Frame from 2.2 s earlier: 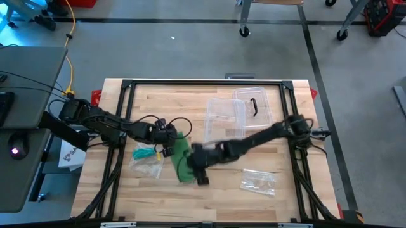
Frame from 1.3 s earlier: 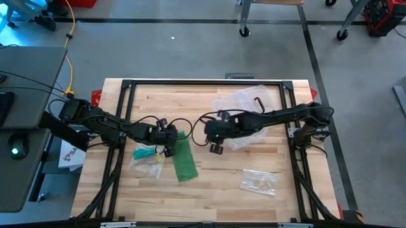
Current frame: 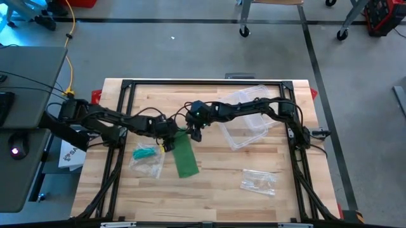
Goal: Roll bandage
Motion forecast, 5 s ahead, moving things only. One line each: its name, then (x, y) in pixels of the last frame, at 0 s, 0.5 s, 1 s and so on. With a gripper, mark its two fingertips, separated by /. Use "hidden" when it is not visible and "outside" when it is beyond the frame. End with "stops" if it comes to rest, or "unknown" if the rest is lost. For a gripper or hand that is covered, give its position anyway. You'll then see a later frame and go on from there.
green bandage: (184, 154) (184, 154) (184, 154) (184, 155) (184, 159) (181, 158) (182, 160) (184, 167) (183, 174) (183, 178) (183, 170)
clear plastic box: (242, 123) (240, 125) (238, 127) (238, 128) (238, 128) (236, 129) stops
robot's left gripper: (172, 130)/(175, 138) (168, 126)/(172, 134) (168, 126)/(173, 133) (174, 131)/(177, 139) (175, 143)/(176, 150) (170, 140)/(171, 147) (182, 161)/(183, 168) (184, 181)/(184, 188) (184, 187)/(184, 194) (185, 191)/(184, 198) (182, 185)/(183, 192)
robot's right gripper: (186, 133)/(187, 125) (178, 132)/(178, 129) (181, 135)/(181, 135) (184, 137)/(184, 137) (184, 140)/(184, 140) (183, 147)/(183, 147) (184, 141)/(184, 141) (183, 142)/(183, 142) (182, 160)/(182, 160) stops

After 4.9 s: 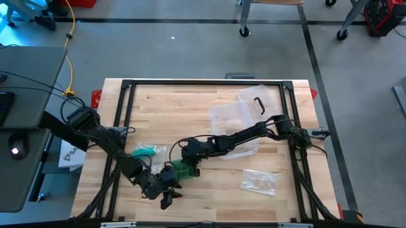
green bandage: (183, 170) (185, 173) (183, 169) (187, 181) (190, 181) (192, 183) (193, 190) (193, 192) (193, 198) (192, 202) (191, 206)
clear plastic box: (234, 130) (234, 130) (234, 130) (234, 130) (234, 130) (235, 131) (239, 133) (239, 133) (238, 133) (243, 135) (252, 140)
robot's left gripper: (181, 189)/(182, 196) (183, 187)/(185, 193) (184, 188)/(185, 193) (182, 193)/(183, 197) (185, 187)/(186, 189) (191, 193)/(191, 194) (189, 198)/(189, 198) (190, 199)/(190, 199) (191, 212)/(191, 212) (190, 212)/(190, 212) (187, 222)/(187, 222)
robot's right gripper: (182, 163)/(182, 163) (183, 163)/(183, 163) (183, 163)/(183, 163) (183, 163)/(183, 163) (183, 163)/(183, 163) (184, 163)/(184, 163) (184, 154)/(184, 154) (187, 148)/(187, 148) (194, 182)/(194, 180) (218, 153)/(218, 149) (199, 181)/(198, 176)

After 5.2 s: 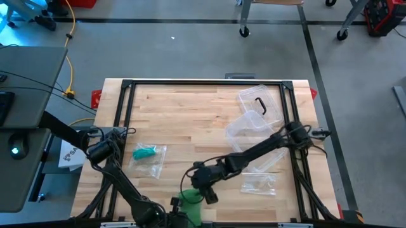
green bandage: (191, 207) (190, 207) (184, 189) (182, 179) (183, 178) (182, 172) (182, 168) (182, 169) stops
robot's left gripper: (186, 223)/(186, 223) (186, 222)/(186, 222) (186, 218)/(186, 218) (183, 214)/(183, 214) (187, 207)/(187, 208) (190, 202)/(190, 209) (178, 180)/(180, 187) (182, 187)/(182, 188) (185, 185)/(185, 185) (187, 200)/(187, 200) (182, 186)/(182, 188)
robot's right gripper: (195, 194)/(192, 185) (190, 196)/(188, 188) (184, 165)/(184, 164) (185, 155)/(185, 153) (184, 159)/(185, 157) stops

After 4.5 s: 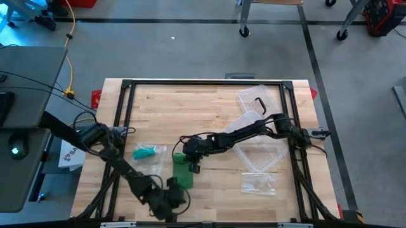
robot's left gripper: (187, 200)/(187, 200) (182, 186)/(182, 188) (185, 191)/(185, 192) (183, 185)/(184, 187) (184, 182)/(185, 185) (184, 186)/(184, 186) (184, 198)/(184, 198) (185, 200)/(185, 200) (190, 194)/(190, 195) (191, 197)/(191, 203) (185, 187)/(185, 188)

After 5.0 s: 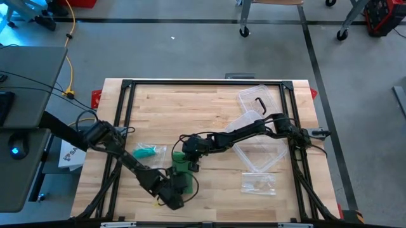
green bandage: (183, 173) (181, 175) (181, 174) (181, 174) (180, 174) (180, 174) (180, 174) (179, 179) (180, 180) (180, 184) (179, 187)
robot's left gripper: (185, 187)/(185, 188) (181, 200)/(181, 200) (178, 203)/(178, 203) (180, 188)/(180, 188) (175, 196)/(175, 196) (181, 195)/(181, 195) (180, 188)/(181, 195) (178, 202)/(178, 202) stops
robot's right gripper: (184, 158)/(184, 156) (184, 158)/(184, 156) (184, 157)/(184, 155) (183, 161)/(184, 154) (182, 164)/(182, 155) (181, 159)/(181, 152) (181, 160)/(182, 152) (181, 160)/(182, 152) (179, 155)/(181, 148) (181, 169)/(182, 161) (183, 179)/(184, 171)

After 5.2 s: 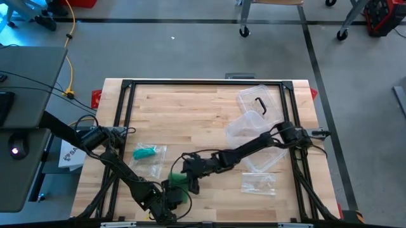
green bandage: (179, 187) (179, 189) (180, 193) (179, 196) (179, 195) (179, 197) (180, 199) (180, 198) (180, 196) (179, 194) (179, 192)
robot's left gripper: (180, 203)/(180, 203) (181, 209)/(181, 209) (179, 212)/(179, 212) (180, 211)/(180, 211) (177, 215)/(177, 215) (175, 218)/(175, 218) (176, 217)/(176, 217) (176, 217)/(176, 217) (176, 219)/(176, 219) (177, 215)/(177, 215) (177, 214)/(177, 214)
robot's right gripper: (180, 182)/(181, 174) (184, 171)/(187, 164) (182, 170)/(185, 162) (182, 190)/(183, 182) (183, 181)/(185, 173) (182, 178)/(184, 170) (185, 188)/(186, 179) (184, 194)/(183, 183) (183, 183)/(183, 177) (182, 173)/(182, 169) (182, 180)/(182, 171)

